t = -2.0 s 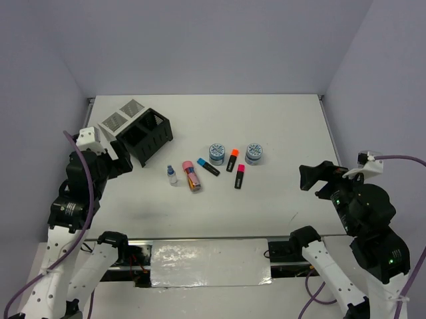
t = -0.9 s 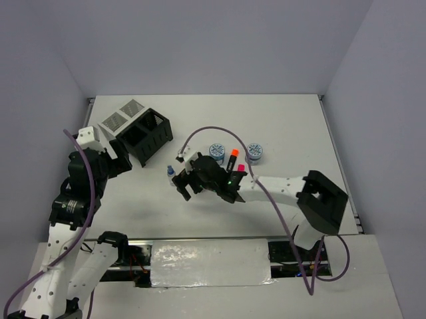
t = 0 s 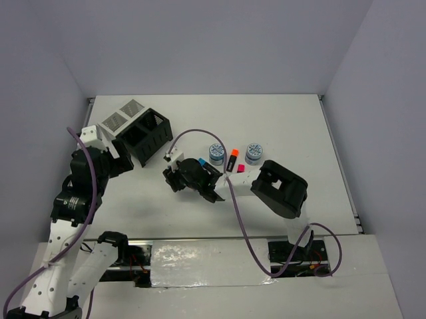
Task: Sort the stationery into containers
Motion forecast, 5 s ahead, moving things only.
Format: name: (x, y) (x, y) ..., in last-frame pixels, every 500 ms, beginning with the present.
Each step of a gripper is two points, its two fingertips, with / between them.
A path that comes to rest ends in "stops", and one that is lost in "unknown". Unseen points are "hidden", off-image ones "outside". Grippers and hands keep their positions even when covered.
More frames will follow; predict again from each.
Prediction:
clear spray bottle with blue cap: hidden (170, 181) (176, 191) (173, 191) (167, 191) (166, 192) (163, 184) (147, 150) hidden hidden hidden
robot's left gripper: (104, 160)/(129, 153) (129, 156)/(150, 156) (162, 165)/(171, 181) (167, 168)/(173, 182) (169, 171)/(173, 182) (169, 173)/(173, 180) (169, 171)/(171, 175) (142, 135)/(148, 135) (121, 88)/(127, 86) (117, 86)/(123, 84) (113, 99)/(127, 93)
robot's right gripper: (166, 180)/(174, 173) (168, 185)/(172, 179) (176, 200)/(174, 193) (171, 201)/(169, 194) (163, 198)/(163, 192) (163, 202)/(162, 195) (162, 199)/(162, 188) (201, 167)/(208, 157) (213, 174)/(219, 160) (212, 181)/(217, 168) (212, 181)/(216, 167)

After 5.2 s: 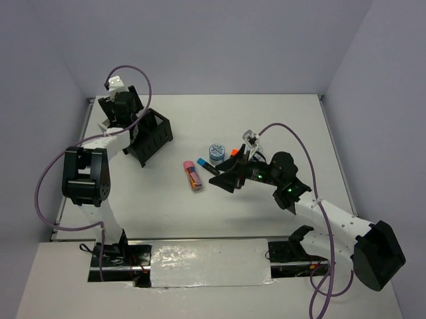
pink-capped tube of pens: (192, 176) (194, 175) (192, 176) hidden (184, 179) (174, 172) (168, 168) (154, 156) (128, 132) hidden hidden
robot's left gripper: (111, 107)/(130, 98) (87, 88)/(107, 71) (102, 151)/(125, 141) (123, 162)/(144, 154) (154, 158)/(165, 160) (160, 160)/(168, 167) (164, 163)/(167, 167) (151, 139)/(158, 137) (105, 115)/(115, 108) (97, 101)/(107, 95) (93, 108)/(109, 98)
robot's right gripper: (209, 179)/(215, 167) (185, 175)/(204, 170) (187, 178)/(196, 174) (189, 188)/(200, 183) (181, 192)/(188, 184) (170, 189)/(176, 180) (157, 189)/(164, 179) (183, 171)/(199, 159) (215, 171)/(231, 158) (219, 177)/(235, 164) (217, 177)/(232, 163)

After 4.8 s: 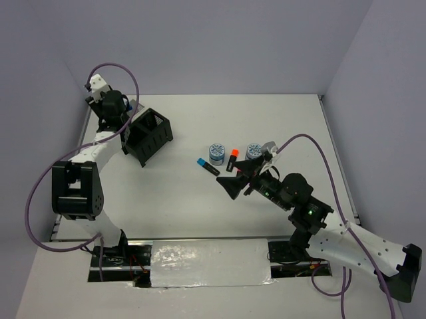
pink-capped black highlighter: (240, 176) (240, 176) (240, 176) (239, 177) (238, 180) (213, 172) (210, 175) (190, 147) hidden hidden (151, 133)
robot's left gripper: (96, 105)/(107, 98) (89, 113)/(107, 100) (96, 110)/(117, 95) (107, 162)/(131, 155) (129, 159)/(151, 154) (197, 167)/(211, 168) (206, 165)/(213, 164) (191, 137)/(195, 136) (146, 94)/(149, 93) (135, 101)/(147, 98) (124, 107)/(144, 98)
robot's right gripper: (217, 177)/(233, 163) (217, 174)/(234, 162) (233, 174)/(250, 174) (233, 175)/(242, 175) (235, 178)/(241, 178) (209, 173)/(215, 171) (204, 178)/(209, 174) (212, 169)/(234, 162) (223, 172)/(244, 166) (223, 175)/(244, 169) (213, 167)/(226, 162)

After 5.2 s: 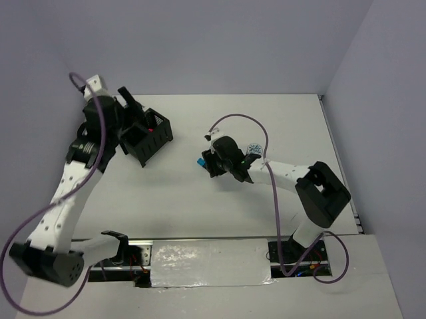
blue-capped black highlighter: (208, 167) (205, 169) (200, 174) (185, 169) (180, 166) (172, 150) hidden hidden (148, 129) stops
robot's left gripper: (118, 115)/(140, 104) (128, 133)/(151, 131) (133, 142)/(155, 140) (155, 154)/(171, 150) (169, 152)/(179, 149) (177, 149)/(179, 149) (144, 110)/(147, 109) (140, 104)/(144, 102) (126, 116)/(146, 106) (129, 142)/(151, 136) (133, 163)/(155, 161)
robot's right gripper: (208, 169)/(219, 163) (207, 175)/(216, 169) (202, 178)/(207, 175) (188, 177)/(193, 174) (182, 177)/(187, 173) (176, 169)/(183, 163) (203, 165)/(222, 158) (210, 166)/(230, 161) (219, 153)/(240, 157) (226, 150)/(241, 159) (230, 156)/(242, 164)

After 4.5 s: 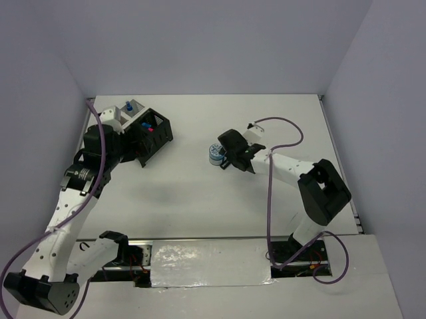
orange-capped black highlighter: (230, 159) (232, 160) (233, 162) (231, 166) (221, 168) (211, 171) (187, 151) (154, 120) (148, 118) (152, 126) (152, 126)
robot's left gripper: (128, 147)/(150, 142) (133, 163)/(155, 161) (134, 163)/(156, 161) (144, 161)/(164, 160) (191, 167)/(207, 166) (198, 162)/(211, 160) (198, 150)/(201, 149) (138, 96)/(141, 94) (134, 106)/(142, 103) (131, 113)/(150, 103) (200, 127)/(220, 132)
robot's right gripper: (227, 150)/(242, 159) (229, 156)/(241, 164) (232, 159)/(237, 162) (233, 171)/(238, 173) (212, 172)/(217, 170) (206, 174)/(211, 171) (211, 169)/(230, 160) (228, 167)/(247, 161) (228, 169)/(247, 162) (225, 167)/(246, 164) (254, 162)/(276, 167)

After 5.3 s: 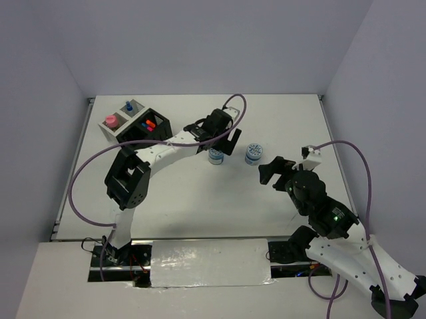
blue jar with patterned lid: (216, 154) (216, 154) (201, 146) (160, 122) (129, 119) (131, 129) (132, 132) (133, 135) (137, 140) stops
robot's left gripper: (211, 138)/(229, 147) (208, 143)/(226, 152) (210, 147)/(224, 154) (188, 134)/(205, 138) (114, 115)/(131, 107) (118, 127)/(135, 120) (120, 131)/(136, 123) (121, 133)/(137, 126) (121, 136)/(141, 127) (123, 132)/(144, 123) (137, 139)/(160, 137)
robot's right gripper: (260, 166)/(282, 170) (254, 171)/(275, 173) (254, 171)/(276, 173) (255, 171)/(277, 172) (252, 172)/(274, 172) (250, 174)/(271, 173) (249, 175)/(270, 173) (249, 175)/(270, 173) (247, 175)/(269, 173) (246, 170)/(268, 172) (247, 159)/(268, 160)

